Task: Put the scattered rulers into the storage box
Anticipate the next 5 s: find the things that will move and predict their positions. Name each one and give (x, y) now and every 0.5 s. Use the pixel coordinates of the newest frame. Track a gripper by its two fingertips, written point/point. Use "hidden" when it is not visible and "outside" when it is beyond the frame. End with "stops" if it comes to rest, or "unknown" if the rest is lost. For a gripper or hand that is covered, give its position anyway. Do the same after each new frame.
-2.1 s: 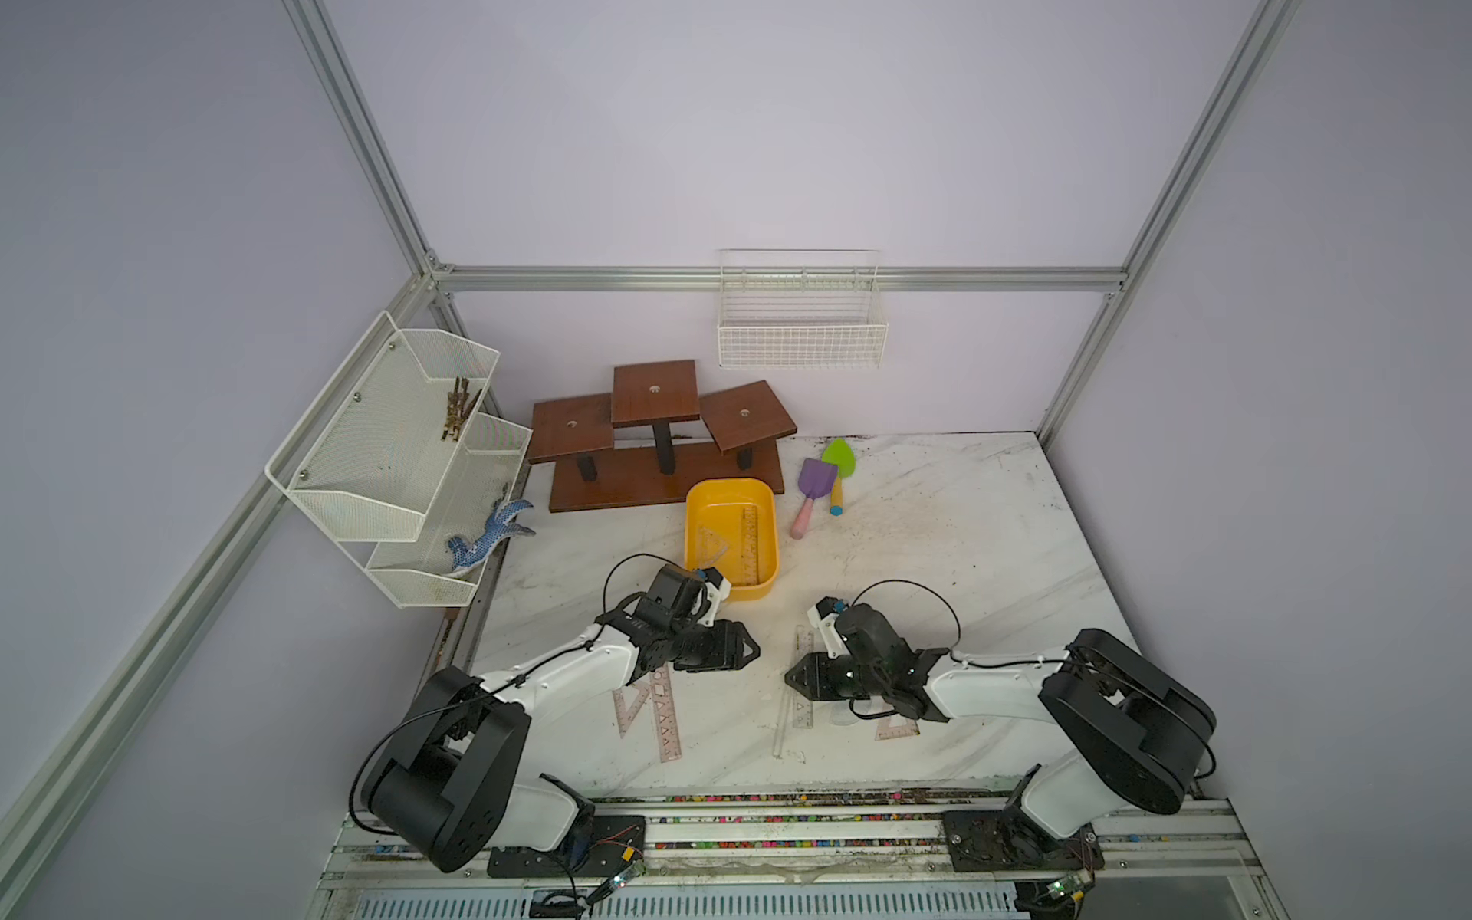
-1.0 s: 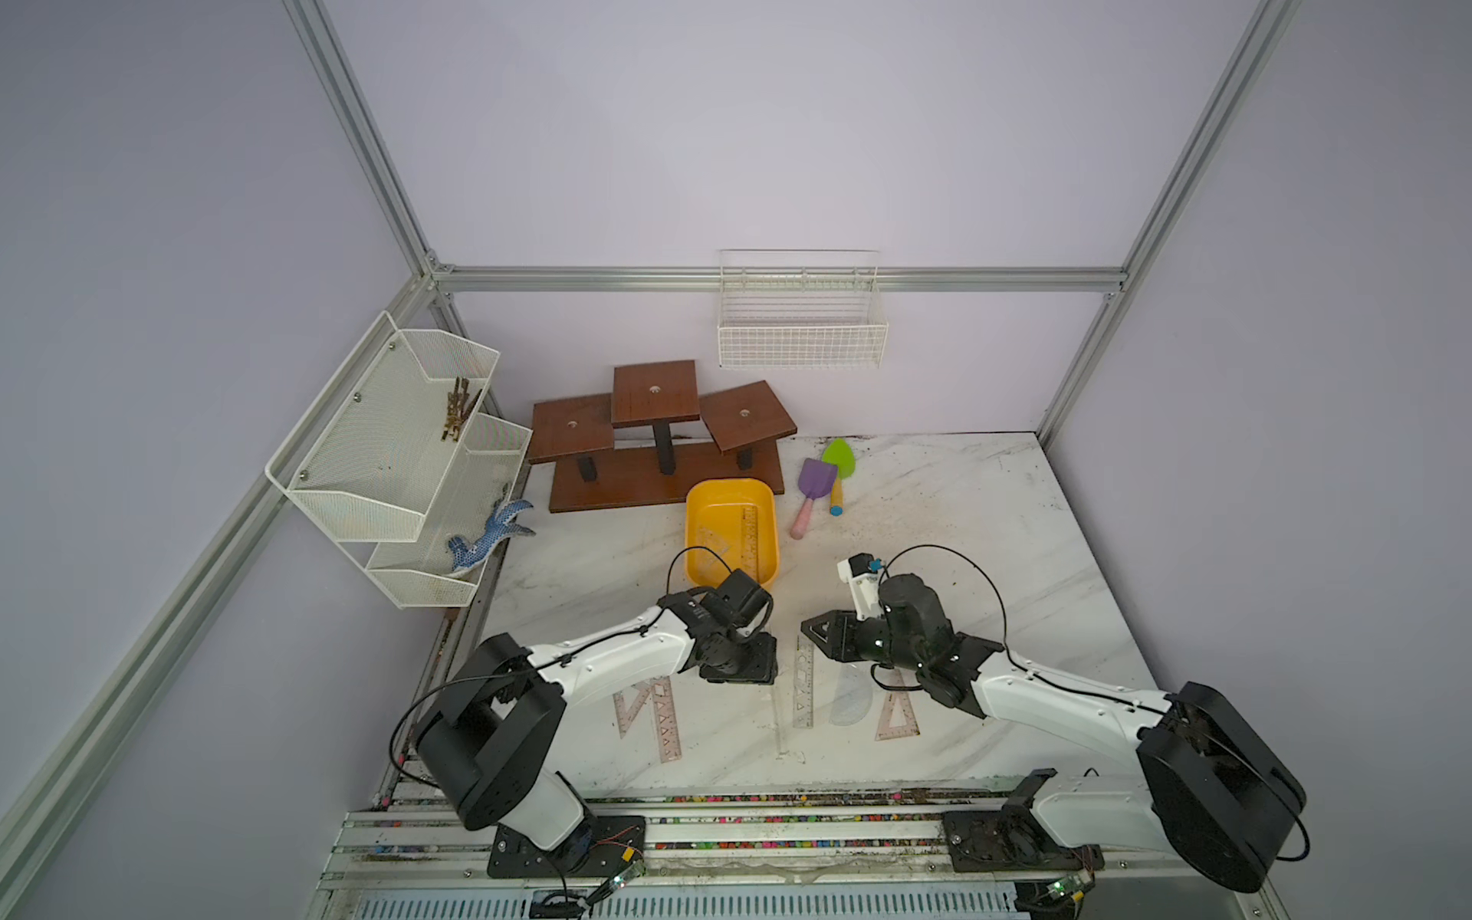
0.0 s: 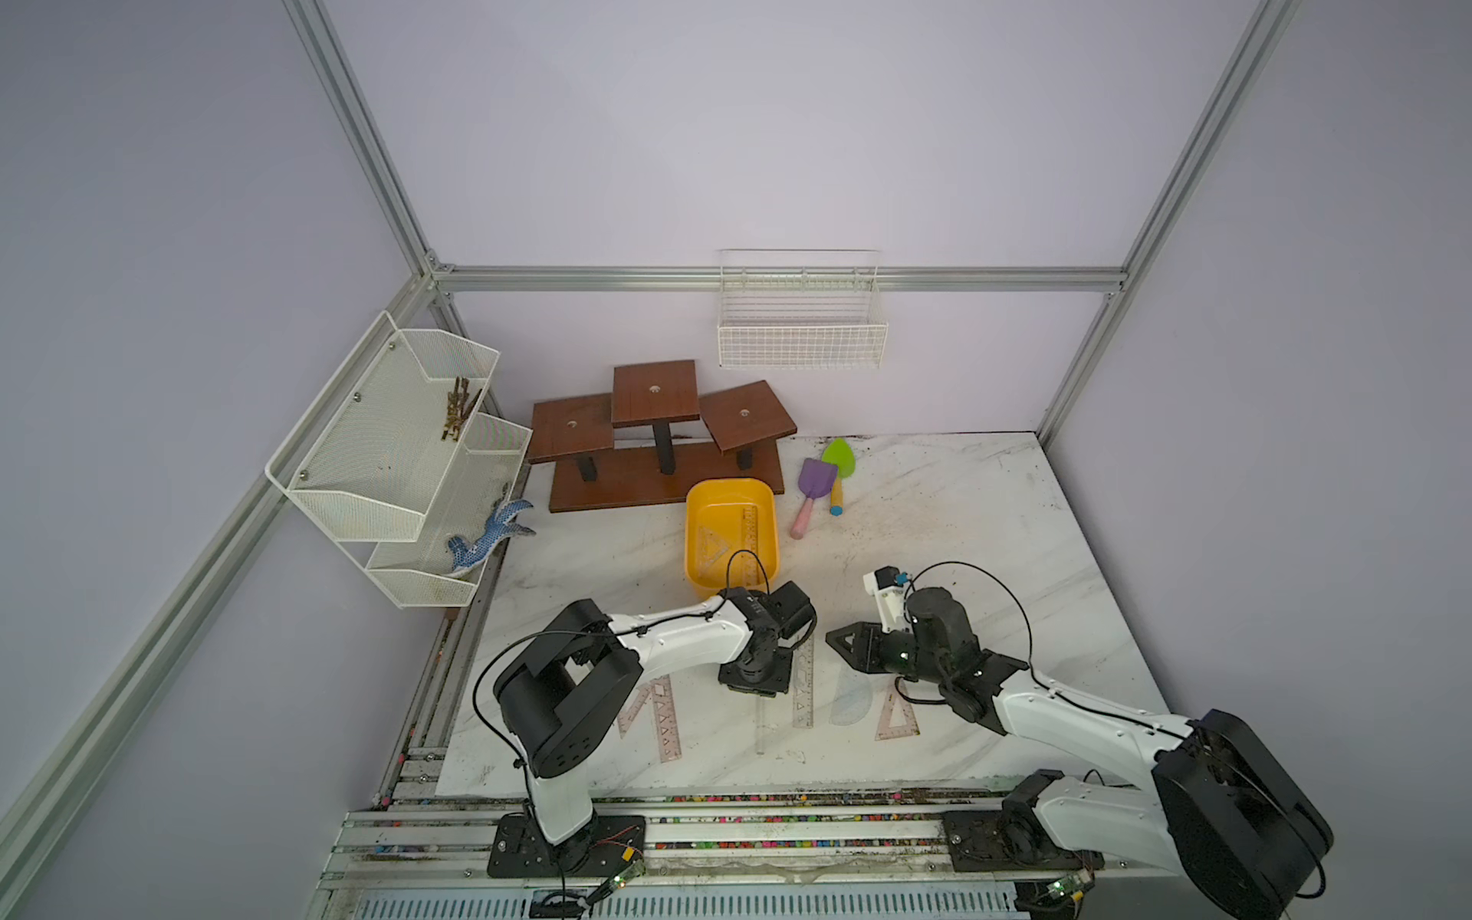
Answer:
clear straight ruler: (761, 695) (761, 663) (752, 626) (737, 586) (722, 545) stops
robot's left gripper: (756, 686)/(769, 687) (758, 683)/(763, 684) (742, 541)/(746, 541) (732, 515)/(737, 515) (729, 540)/(733, 540) (732, 546)/(736, 546) (729, 554)/(746, 552) (752, 572)/(777, 570) (756, 656)/(784, 653) (753, 667)/(781, 662) (764, 666)/(790, 659)
robot's right gripper: (828, 636)/(837, 637) (825, 628)/(834, 628) (817, 596)/(827, 597) (809, 587)/(819, 588) (811, 587)/(820, 589) (810, 590)/(819, 591) (809, 590)/(819, 592) (804, 625)/(816, 625) (807, 663)/(822, 664) (789, 661)/(803, 661) (796, 658)/(800, 658)

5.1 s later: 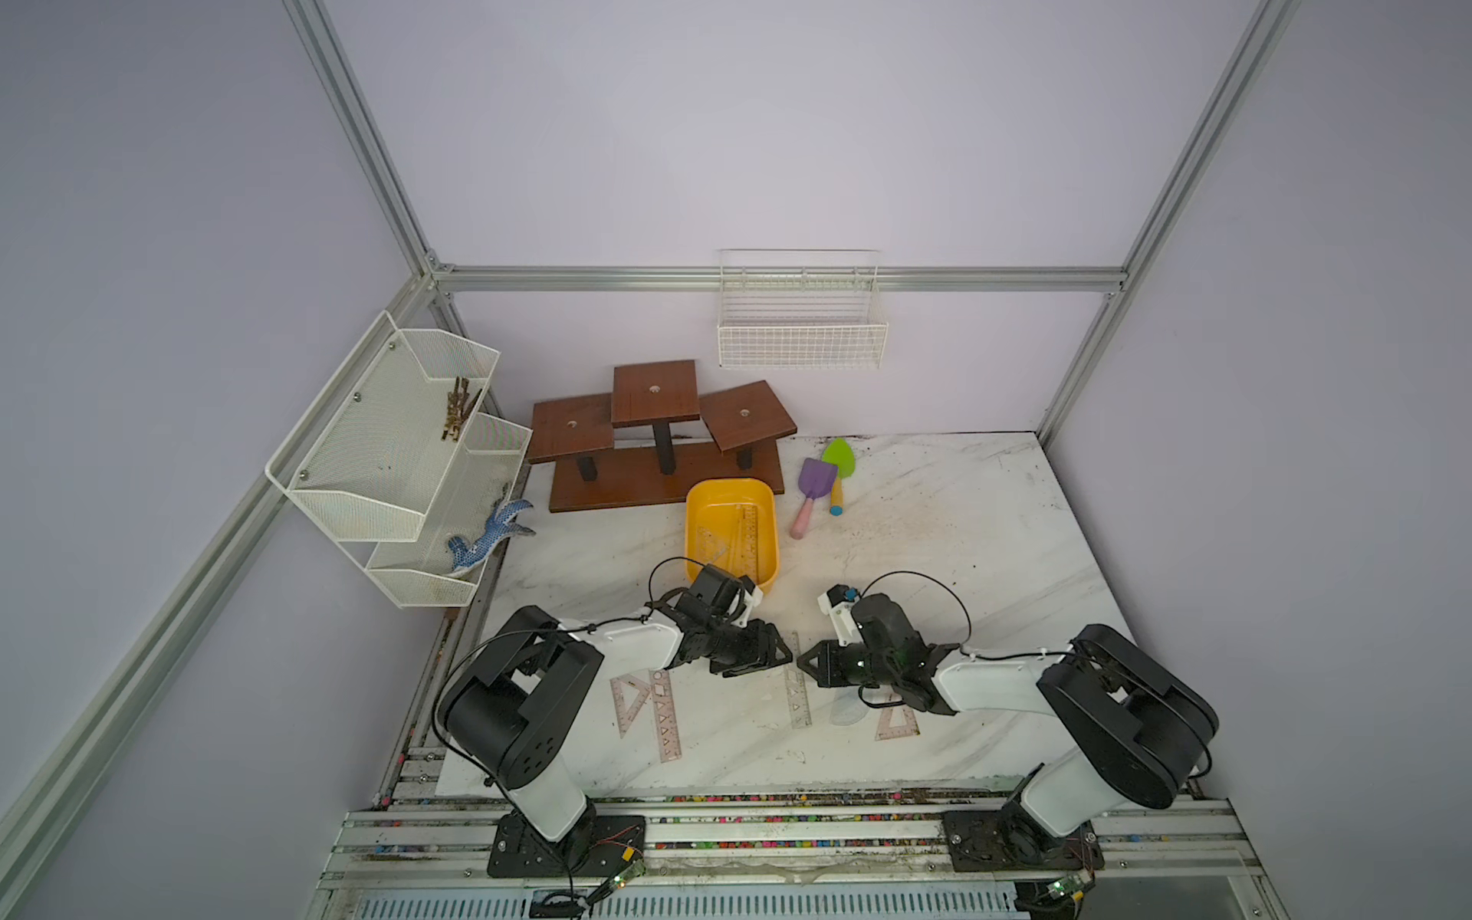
translucent stencil ruler: (796, 678) (793, 678) (791, 678) (788, 678) (785, 678) (782, 677) (778, 676) (765, 628) (750, 551) stops
robot's left gripper: (765, 664)/(792, 658) (772, 660)/(798, 654) (775, 658)/(799, 651) (773, 658)/(799, 650) (761, 658)/(789, 649) (761, 658)/(789, 648) (775, 655)/(788, 651) (771, 655)/(772, 654) (749, 502)/(750, 502) (756, 514)/(757, 514) (757, 543)/(759, 542)
robot's right gripper: (799, 661)/(802, 661) (798, 664)/(801, 664) (798, 661)/(802, 661) (793, 666)/(797, 666) (792, 662)/(795, 662) (789, 664)/(792, 664) (784, 661)/(787, 661) (799, 646)/(802, 646) (798, 608)/(802, 608) (810, 602)/(814, 602) (814, 602)/(817, 603)

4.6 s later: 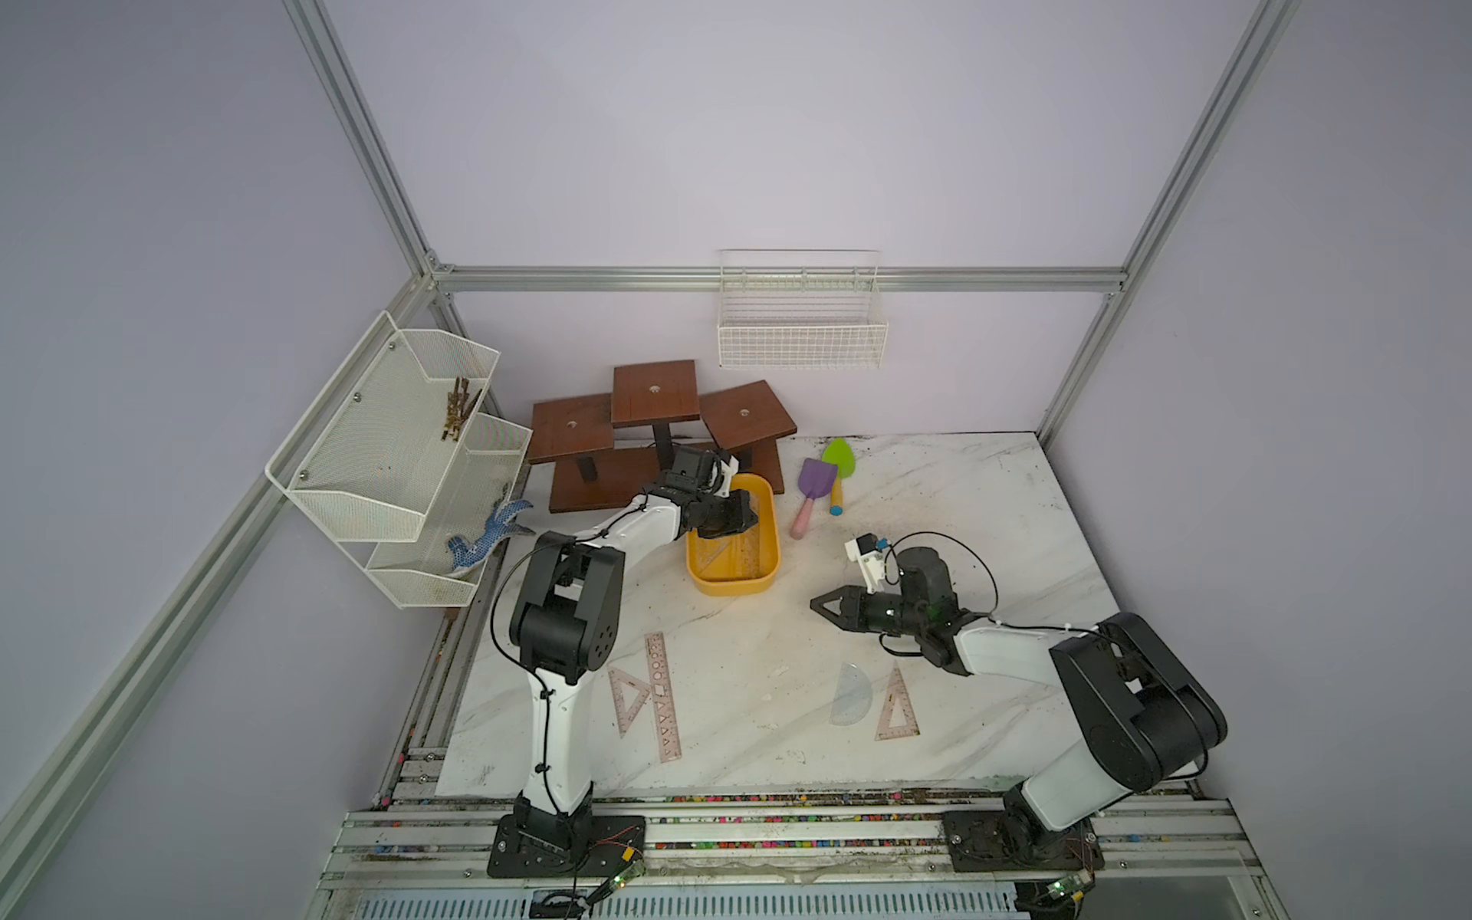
clear bluish protractor: (851, 695) (851, 695) (851, 695) (851, 695) (848, 694) (836, 690) (824, 689) (817, 695) stops
robot's left gripper: (756, 517)/(757, 517) (756, 548)/(759, 547) (751, 551)/(764, 547) (753, 538)/(788, 538) (752, 638)/(790, 644) (738, 632)/(779, 636) (735, 657)/(774, 657) (737, 670)/(774, 668) (747, 681)/(780, 679) (762, 683)/(795, 681) (777, 677)/(808, 674)
robot's right gripper: (811, 603)/(815, 604) (814, 600)/(818, 600) (815, 597)/(819, 597) (843, 616)/(855, 617) (849, 694)/(877, 694) (833, 690)/(861, 691) (813, 686)/(839, 685) (813, 697)/(837, 696) (816, 680)/(824, 680) stops

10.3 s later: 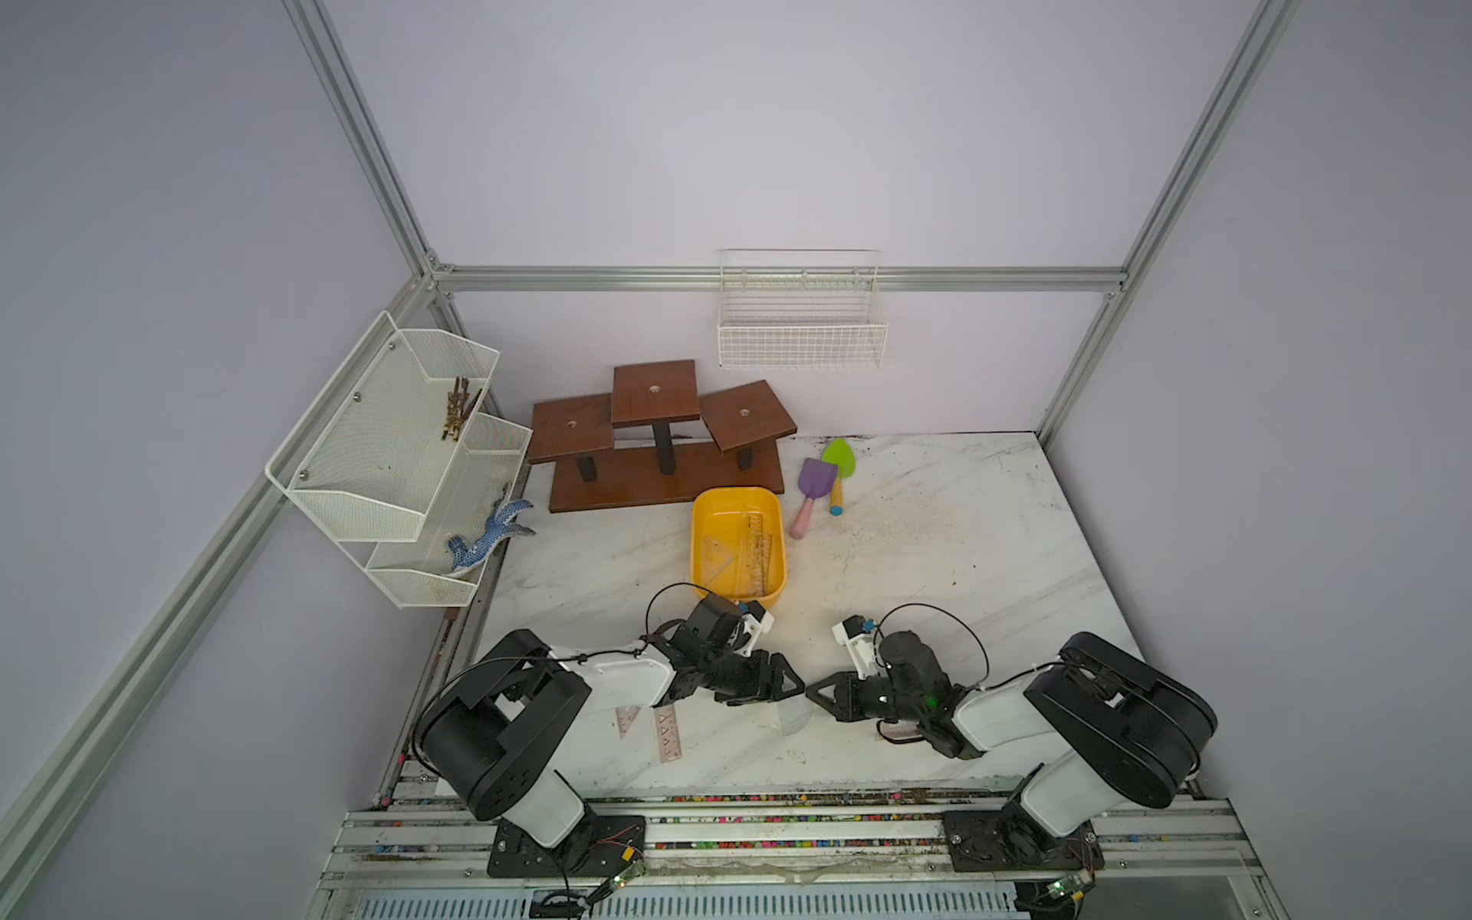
clear bluish protractor: (794, 701) (794, 701) (794, 701) (781, 657) (769, 613) (757, 568) stops
pink triangle ruler: (897, 708) (897, 708) (897, 708) (897, 708) (897, 708) (897, 708) (897, 708) (897, 708) (897, 708) (863, 695) (818, 679)
robot's left gripper: (773, 695)/(802, 691) (771, 695)/(801, 691) (779, 695)/(809, 692) (793, 699)/(794, 699) (771, 538)/(773, 538) (765, 557)/(767, 556) (755, 581)/(773, 576) (768, 599)/(803, 607) (756, 635)/(796, 644) (751, 644)/(790, 652) (739, 642)/(779, 648)
robot's right gripper: (807, 694)/(810, 694) (809, 695)/(811, 695) (809, 696)/(812, 696) (812, 696)/(815, 695) (804, 599)/(808, 598) (816, 577)/(821, 577) (823, 594)/(831, 594) (858, 684)/(883, 684) (874, 710)/(903, 714) (853, 693)/(871, 696) (790, 678)/(810, 677)

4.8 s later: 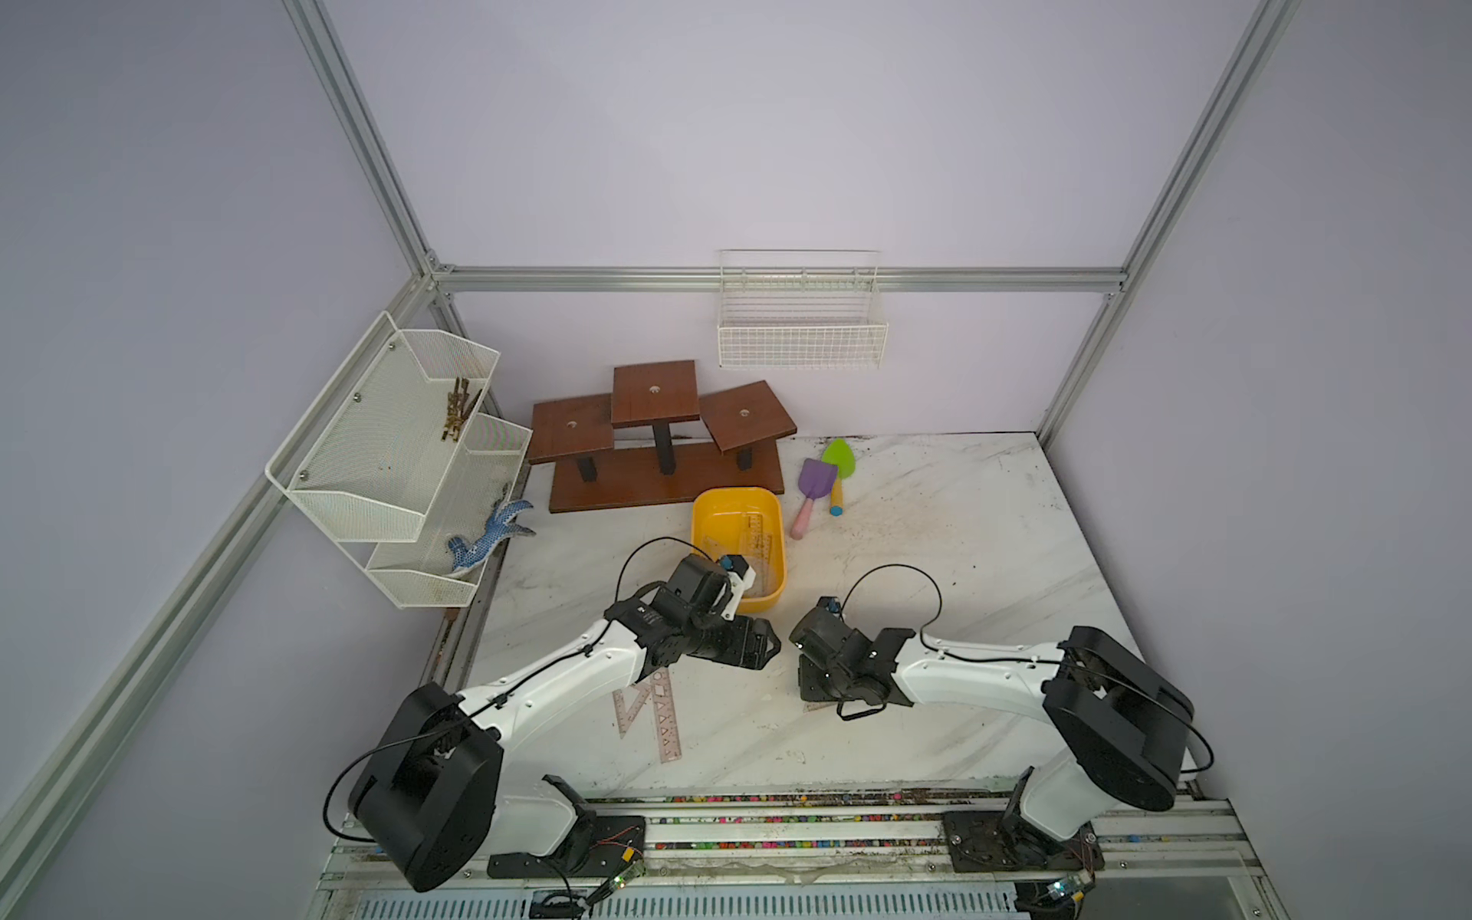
robot's left gripper: (740, 639)/(780, 646) (746, 648)/(783, 653) (745, 663)/(781, 667) (744, 667)/(780, 671) (744, 673)/(780, 675) (749, 689)/(780, 687) (750, 694)/(781, 692) (766, 690)/(796, 687) (773, 691)/(803, 689) (780, 692)/(809, 691) (767, 691)/(801, 689)

